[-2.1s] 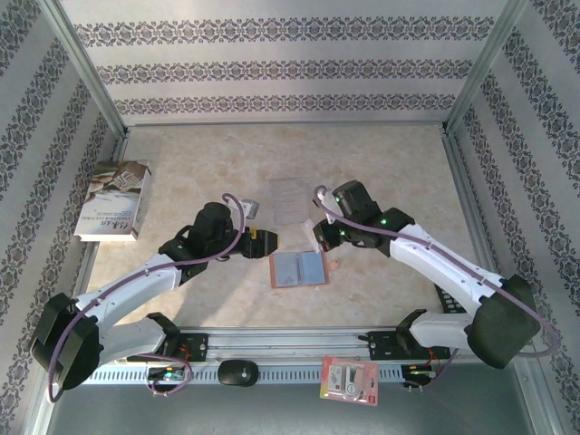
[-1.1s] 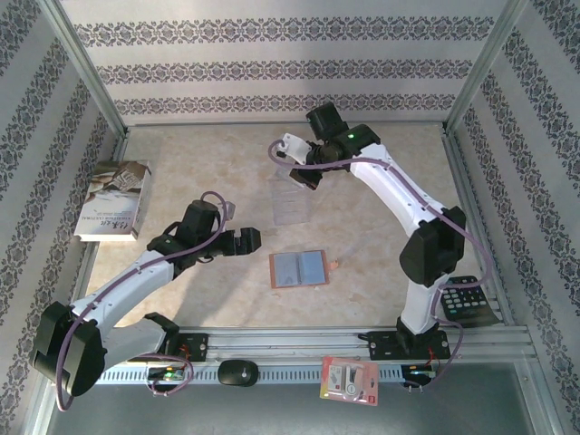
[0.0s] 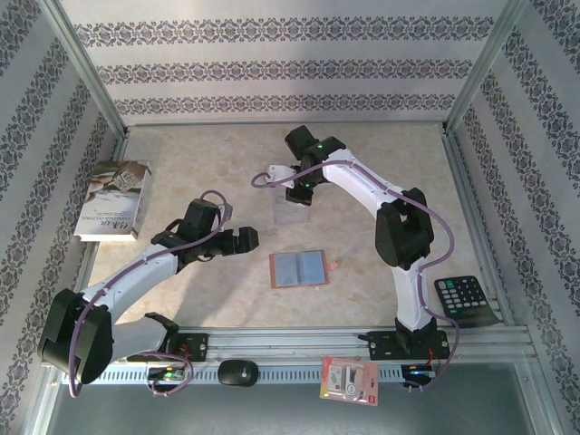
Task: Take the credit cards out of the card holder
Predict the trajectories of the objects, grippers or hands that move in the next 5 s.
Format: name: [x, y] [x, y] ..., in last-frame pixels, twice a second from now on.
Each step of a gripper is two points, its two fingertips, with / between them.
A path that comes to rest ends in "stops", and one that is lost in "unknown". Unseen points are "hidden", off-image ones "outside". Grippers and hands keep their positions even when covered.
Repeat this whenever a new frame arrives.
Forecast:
clear acrylic card stand: [291, 200] [289, 202] [282, 208] stops
white credit card: [293, 199] [290, 206] [281, 213] [278, 217] stops
robot's left gripper: [229, 244]/[255, 240] [228, 244]/[255, 240] [227, 247]/[252, 242] [228, 246]/[253, 241] [229, 250]/[251, 243] [229, 257]/[251, 251] [232, 259]/[254, 254] [249, 264]/[268, 263] [261, 260]/[271, 260] stops
robot's right gripper: [291, 198]/[291, 198] [289, 203]/[289, 203] [276, 214]/[277, 214] [275, 203]/[278, 193] [268, 208]/[277, 201] [279, 269]/[289, 261] [281, 271]/[285, 267] [284, 267]/[284, 267] [281, 269]/[281, 269] [280, 267]/[280, 267] [292, 265]/[296, 264]

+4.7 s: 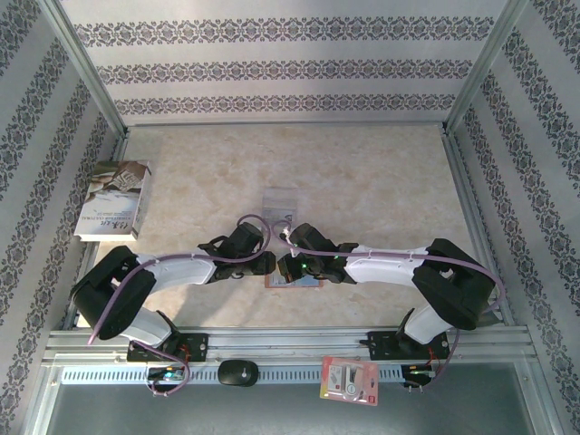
orange card holder with blue sleeves: [294, 270] [307, 264] [309, 262] [312, 260] [306, 263] [295, 268] [292, 268] [290, 267] [291, 267] [293, 267] [296, 267]
robot's left gripper: [261, 264]/[272, 264] [261, 264]/[272, 264] [258, 263]/[278, 264] [248, 256]/[270, 257] [247, 262]/[269, 263] [252, 264]/[270, 265] [249, 265]/[268, 265] [250, 266]/[268, 266] [261, 263]/[269, 264] [267, 268]/[271, 268] [275, 268]/[275, 268]
robot's right gripper: [280, 267]/[281, 267] [304, 267]/[312, 266] [318, 259]/[330, 257] [298, 273]/[307, 268] [293, 272]/[293, 272] [283, 270]/[283, 270] [281, 266]/[281, 266] [280, 266]/[280, 266] [281, 267]/[282, 267] [280, 266]/[280, 266] [289, 265]/[294, 264]

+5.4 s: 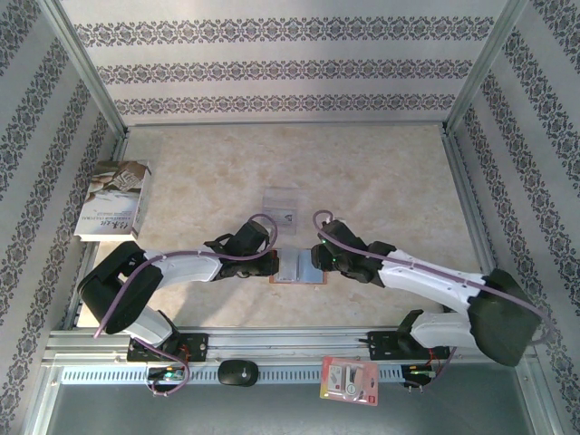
robot's left gripper: [277, 267]/[277, 267] [274, 267]/[279, 268] [305, 270]/[309, 271] [292, 255]/[301, 257] [269, 267]/[279, 268] [269, 259]/[278, 261] [269, 262]/[277, 263] [270, 264]/[277, 265] [272, 264]/[278, 265] stops
robot's right gripper: [316, 255]/[326, 254] [297, 249]/[305, 248] [320, 250]/[327, 250] [311, 259]/[314, 259] [308, 270]/[309, 270] [287, 249]/[292, 249] [287, 260]/[292, 260] [289, 261]/[294, 262] [292, 259]/[297, 260] stops

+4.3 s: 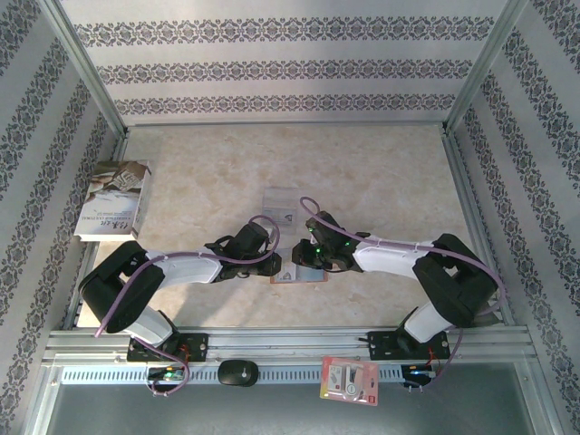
robot's right gripper: [294, 258]/[300, 259] [293, 260]/[297, 261] [297, 260]/[297, 260] [308, 261]/[308, 261] [297, 260]/[301, 261] [299, 260]/[302, 261] [296, 260]/[300, 262] [296, 260]/[299, 261] [297, 260]/[297, 260] [304, 260]/[304, 260] [307, 255]/[307, 255]

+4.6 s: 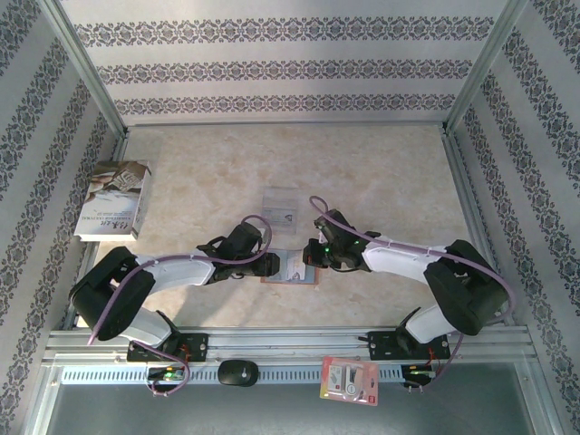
white credit card: [296, 266] [298, 265] [300, 264] [302, 264] [291, 234] [283, 211] [279, 207] [278, 209] [278, 214] stops
robot's left gripper: [265, 264]/[276, 265] [264, 264]/[277, 265] [264, 264]/[276, 265] [264, 264]/[278, 265] [250, 255]/[267, 255] [232, 257]/[251, 254] [222, 258]/[248, 253] stops
robot's right gripper: [305, 259]/[305, 259] [302, 255]/[302, 255] [293, 260]/[298, 260] [299, 257]/[299, 257] [294, 224]/[294, 224] [277, 204]/[277, 203] [275, 201]/[275, 201] [274, 206]/[274, 206] [273, 210]/[273, 210] [272, 213]/[273, 210] [265, 201]/[268, 192]

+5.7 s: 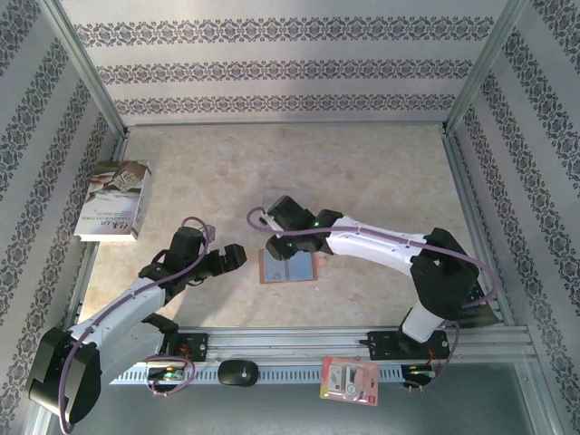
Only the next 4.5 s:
robot's left gripper: [220, 263]/[244, 255] [219, 266]/[243, 258] [221, 267]/[245, 258] [230, 267]/[246, 262] [251, 265]/[259, 264] [260, 263]/[262, 263] [264, 261]/[266, 261] stops
robot's right gripper: [273, 247]/[282, 240] [268, 275]/[277, 267] [268, 272]/[273, 267] [268, 266]/[268, 266] [270, 266]/[270, 265] [272, 264]/[272, 264] [299, 258]/[307, 257] [281, 249]/[289, 247] [292, 274]/[294, 274] [292, 263]/[297, 262]

